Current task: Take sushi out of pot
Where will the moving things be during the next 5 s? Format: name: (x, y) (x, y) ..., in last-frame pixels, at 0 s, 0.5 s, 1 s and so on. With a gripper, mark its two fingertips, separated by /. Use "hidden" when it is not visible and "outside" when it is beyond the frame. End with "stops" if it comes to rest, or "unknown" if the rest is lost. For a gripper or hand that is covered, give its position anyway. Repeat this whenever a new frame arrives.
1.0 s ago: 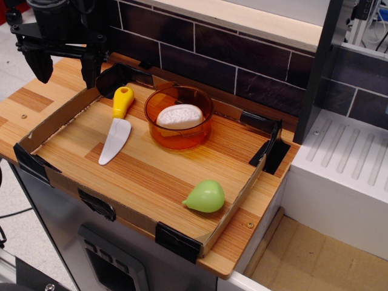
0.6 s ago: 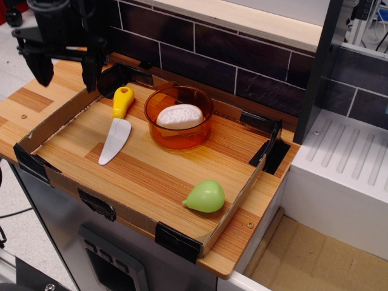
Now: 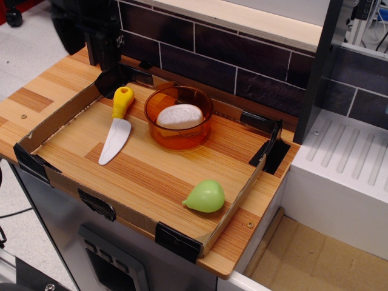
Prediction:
white sushi piece: (180, 120) (180, 120) (180, 120) (180, 120) (180, 120) (177, 117) (179, 110) (167, 79) (142, 118) (127, 140) (124, 156)
black robot gripper: (72, 53)/(110, 69) (125, 44)/(149, 63) (141, 50)/(161, 69) (161, 75)/(177, 94) (170, 102)/(186, 123) (170, 112)/(183, 132) (172, 107)/(182, 122) (159, 78)/(171, 92) (132, 118)/(143, 133) (118, 140)/(129, 155) (118, 156)/(130, 170)

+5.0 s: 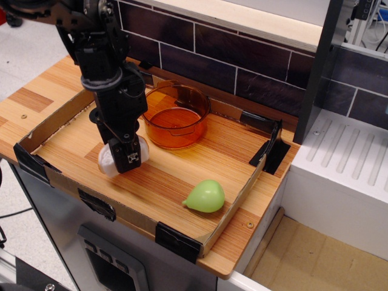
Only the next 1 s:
white sushi piece: (124, 156) (133, 170) (135, 173)
black robot gripper: (118, 156)/(130, 170) (123, 167)/(139, 185) (114, 147)/(139, 170)

